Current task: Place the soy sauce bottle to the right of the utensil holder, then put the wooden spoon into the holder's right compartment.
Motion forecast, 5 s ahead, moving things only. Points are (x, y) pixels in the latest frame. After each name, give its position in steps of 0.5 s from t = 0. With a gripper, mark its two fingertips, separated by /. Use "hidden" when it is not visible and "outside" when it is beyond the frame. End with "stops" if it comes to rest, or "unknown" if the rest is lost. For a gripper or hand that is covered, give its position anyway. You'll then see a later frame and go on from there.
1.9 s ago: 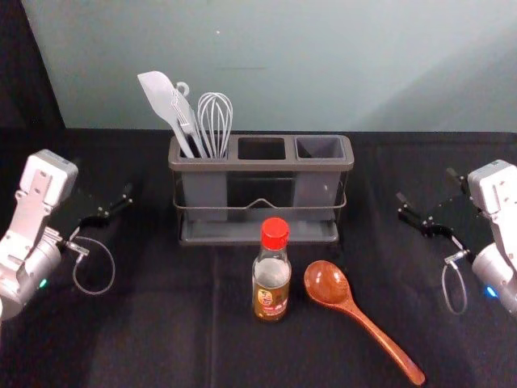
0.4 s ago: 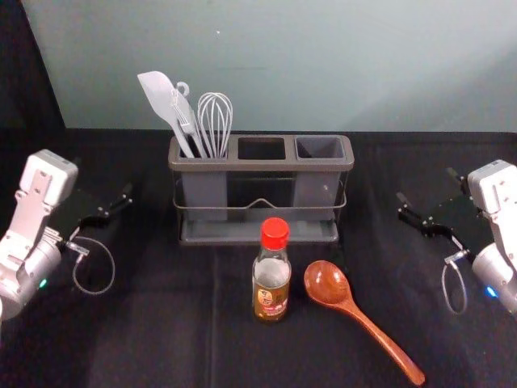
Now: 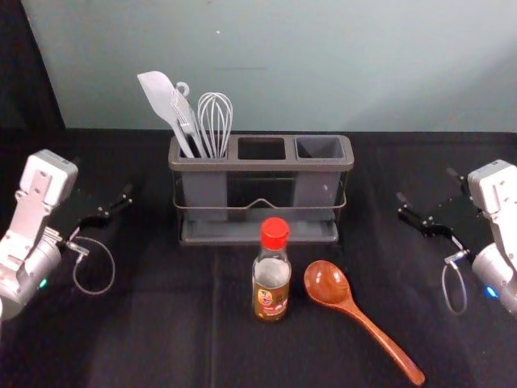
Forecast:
soy sauce bottle with red cap: (272, 272) (272, 272) (272, 272) (272, 272) (272, 272) (272, 272) (272, 271) (270, 271) (292, 251) (361, 229) (397, 216)
robot's right gripper: (404, 198)/(451, 173) (391, 213)/(439, 187) (376, 235)/(426, 207) (341, 253)/(388, 222) (303, 263)/(349, 228) (262, 255)/(306, 216) (250, 243)/(288, 210) (260, 238)/(279, 221) (280, 215)/(298, 200) (368, 188)/(387, 177) (408, 178)/(427, 169)

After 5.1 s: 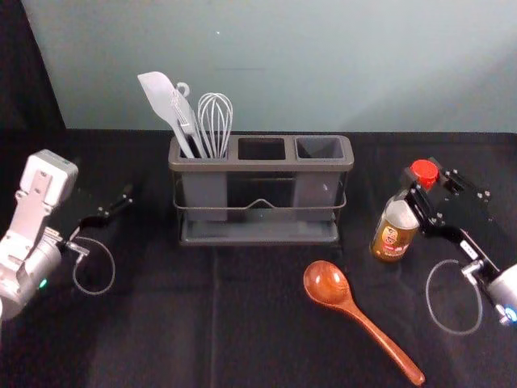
soy sauce bottle with red cap: (402, 213) (394, 194) (379, 185) (370, 182) (365, 182) stops
robot's right gripper: (410, 174)/(429, 165) (401, 154)/(418, 147) (386, 145)/(402, 138) (376, 143)/(391, 136) (366, 145)/(397, 129) (358, 157)/(405, 130) (326, 205)/(371, 176) (309, 253)/(351, 226) (308, 253)/(351, 226) (306, 265)/(348, 237) (311, 288)/(352, 260)

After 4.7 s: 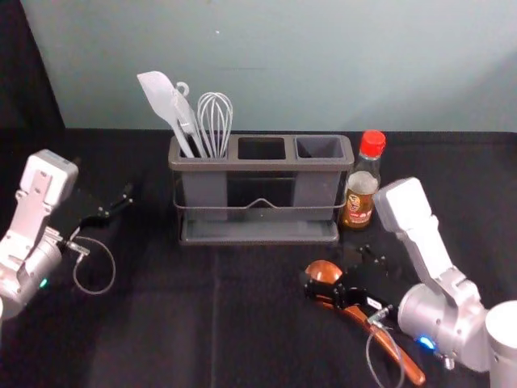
wooden spoon: (357, 315) (357, 315) (357, 315) (357, 315) (357, 315) (357, 315) (360, 313) (373, 294) (387, 249) (390, 235) (392, 229)
robot's right gripper: (306, 279)/(348, 251) (307, 290)/(347, 261) (302, 293)/(341, 263) (303, 296)/(342, 267) (304, 298)/(343, 269) (303, 299)/(342, 270) (307, 294)/(340, 270) (326, 264)/(364, 239) (346, 213)/(391, 187) (358, 200)/(405, 170) (358, 200)/(405, 171)

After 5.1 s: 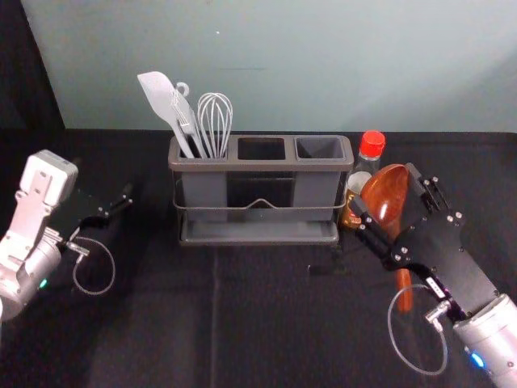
wooden spoon: (392, 228) (380, 199) (369, 171) (355, 129) (348, 92) (334, 70) (322, 75) (319, 99) (318, 125) (318, 137) (316, 146)
robot's right gripper: (358, 200)/(405, 171) (356, 195)/(404, 164) (333, 149)/(379, 113) (316, 107)/(362, 67) (317, 66)/(365, 28) (306, 43)/(352, 6) (296, 49)/(340, 17) (296, 80)/(337, 51) (296, 98)/(335, 72) (296, 113)/(334, 88) (298, 121)/(336, 96)

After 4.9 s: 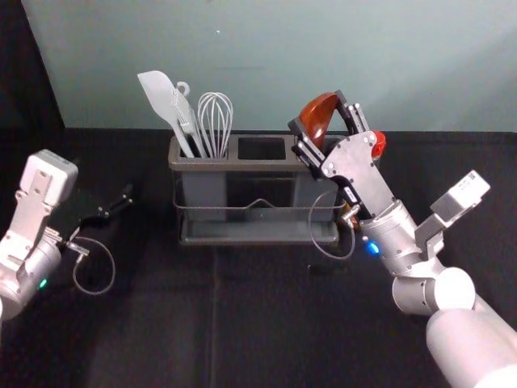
wooden spoon: (317, 146) (312, 146) (306, 146) stops
robot's right gripper: (298, 120)/(335, 96) (302, 108)/(350, 77) (358, 56)/(420, 21) (423, 45)/(494, 14) (433, 102)/(491, 82) (416, 138)/(466, 122) (416, 135)/(465, 119) (416, 149)/(464, 137) (408, 155)/(456, 142) stops

